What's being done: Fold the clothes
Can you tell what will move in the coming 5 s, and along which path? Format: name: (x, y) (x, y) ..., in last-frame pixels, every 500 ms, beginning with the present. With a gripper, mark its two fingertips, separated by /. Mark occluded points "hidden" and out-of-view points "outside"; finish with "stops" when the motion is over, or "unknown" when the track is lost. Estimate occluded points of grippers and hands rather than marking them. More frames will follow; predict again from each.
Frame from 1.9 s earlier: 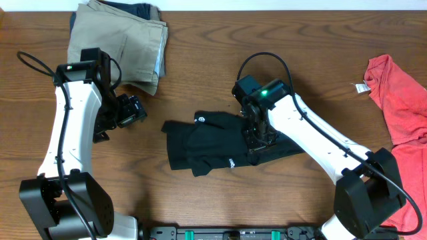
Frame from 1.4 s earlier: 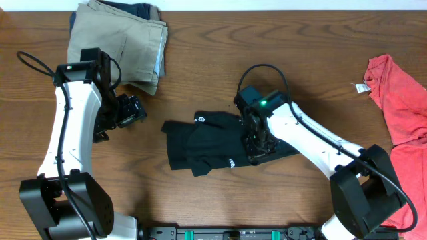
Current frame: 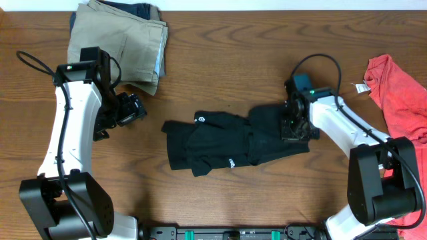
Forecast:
black garment with white logos: (237, 139) (237, 139) (237, 139) (237, 139) (241, 138) (239, 138) (211, 140) (191, 139) (200, 139) (209, 139) (218, 139)
left gripper: (145, 115)/(108, 137) (148, 122)/(112, 142) (149, 121)/(121, 139) (174, 132)/(153, 149) (181, 134)/(171, 143) (181, 134)/(179, 138) (155, 126)/(152, 130) (142, 119)/(138, 122) (176, 124)/(172, 127) (211, 130)/(207, 133) (245, 136)/(241, 138)
right gripper: (284, 139)/(312, 138) (290, 131)/(320, 135) (316, 106)/(352, 119) (324, 106)/(359, 121) (323, 106)/(358, 121) (322, 106)/(357, 122) stops

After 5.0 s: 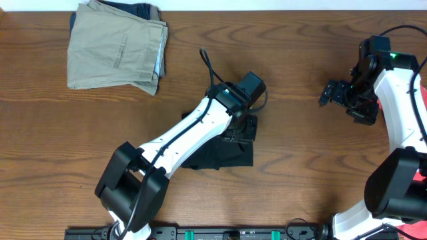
left gripper: (245, 136)/(241, 138) (215, 119)/(209, 121) (229, 130)/(220, 132) (243, 142)/(232, 144) (239, 133)/(225, 136) (237, 123)/(222, 125) (251, 130)/(237, 132) (251, 137)/(235, 138) (243, 152)/(231, 155) (247, 156)/(234, 159) (223, 136)/(198, 141)

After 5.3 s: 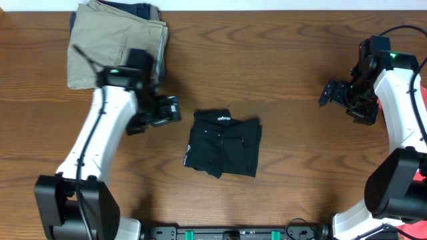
black garment with white logos: (223, 143) (224, 143) (224, 143) (206, 106) (183, 59) (145, 46) (113, 37) (107, 42) (104, 45) stops
left gripper: (179, 118)/(143, 131) (194, 128)/(174, 137) (209, 139)/(206, 143) (193, 104)/(189, 108) (175, 65)/(171, 69) (138, 55)/(133, 59) (108, 47)/(99, 53) (105, 52)/(86, 65) (106, 65)/(88, 82) (114, 90)/(116, 106) (122, 115)/(144, 130)

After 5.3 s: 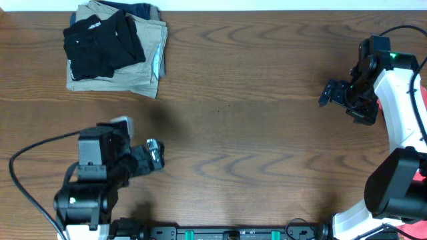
left gripper: (127, 130)/(161, 144) (120, 137)/(155, 139) (115, 139)/(150, 135) (112, 137)/(146, 132) stops
right gripper: (321, 105)/(354, 121) (321, 105)/(354, 121) (321, 105)/(354, 121) (321, 105)/(354, 121) (321, 105)/(354, 121) (321, 105)/(354, 121) (320, 103)/(354, 119) (315, 102)/(349, 112) (311, 113)/(345, 118) (309, 125)/(343, 126) (305, 132)/(341, 132)

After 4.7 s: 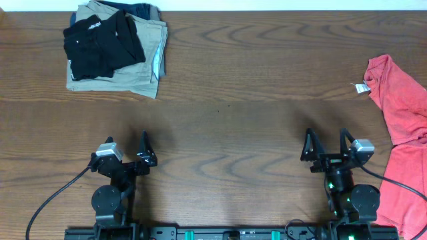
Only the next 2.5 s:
right gripper: (309, 129)/(343, 129) (303, 134)/(340, 132) stops

